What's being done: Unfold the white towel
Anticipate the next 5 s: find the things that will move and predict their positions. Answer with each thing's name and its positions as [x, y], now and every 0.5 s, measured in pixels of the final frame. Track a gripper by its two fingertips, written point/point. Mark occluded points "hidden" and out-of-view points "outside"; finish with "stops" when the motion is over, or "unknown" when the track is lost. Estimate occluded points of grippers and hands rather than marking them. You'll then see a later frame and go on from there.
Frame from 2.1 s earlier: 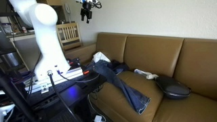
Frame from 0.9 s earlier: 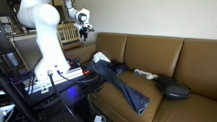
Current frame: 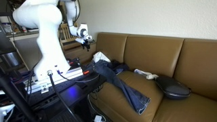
white towel: [101, 58] [101, 58] [101, 58] [101, 58] [101, 58] [101, 58] [102, 57] [102, 55] [104, 54] [111, 52] [117, 50]
black two-finger robot gripper: [84, 49]/[88, 51] [87, 52]/[92, 53] [88, 53]/[93, 53] [91, 54]/[95, 54] [93, 55]/[96, 55] [96, 56]/[98, 56] [98, 53]/[100, 53] [101, 50]/[102, 50] [105, 47]/[106, 47] [114, 44]/[115, 44] [122, 42]/[123, 41]

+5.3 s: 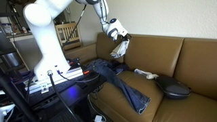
white towel: [120, 49] [136, 51] [147, 59] [156, 67] [164, 71] [172, 71] [176, 73] [180, 75] [183, 75] [181, 55] [183, 49]
black two-finger robot gripper: [126, 41]/[127, 40] [138, 39]/[139, 39] [151, 47]/[152, 46] [162, 57]/[163, 56] [171, 62]/[173, 62] [178, 60]/[179, 59] [179, 57]/[180, 56] [180, 54]/[182, 53] [180, 52]/[182, 51] [177, 34]/[179, 33] [179, 27]/[180, 26]

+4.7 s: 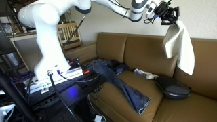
white towel: [180, 46] [184, 51] [180, 56] [163, 64] [173, 66] [178, 57] [175, 58] [172, 51] [173, 49] [176, 51] [183, 58]
black two-finger robot gripper: [176, 25]/[177, 24] [181, 28]/[182, 27] [178, 33]/[179, 32] [165, 41]/[166, 41] [172, 43]/[173, 42] [182, 38]/[183, 37] [182, 35]/[182, 34] [176, 29]/[177, 28] [177, 24]/[178, 23] [182, 29]/[183, 28] [189, 34]/[190, 33]

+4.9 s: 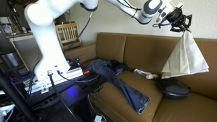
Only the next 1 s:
white towel: [185, 58] [178, 57] [181, 61]
black two-finger robot gripper: [190, 33]/[191, 32] [184, 36]/[185, 35] [186, 41]/[188, 40]

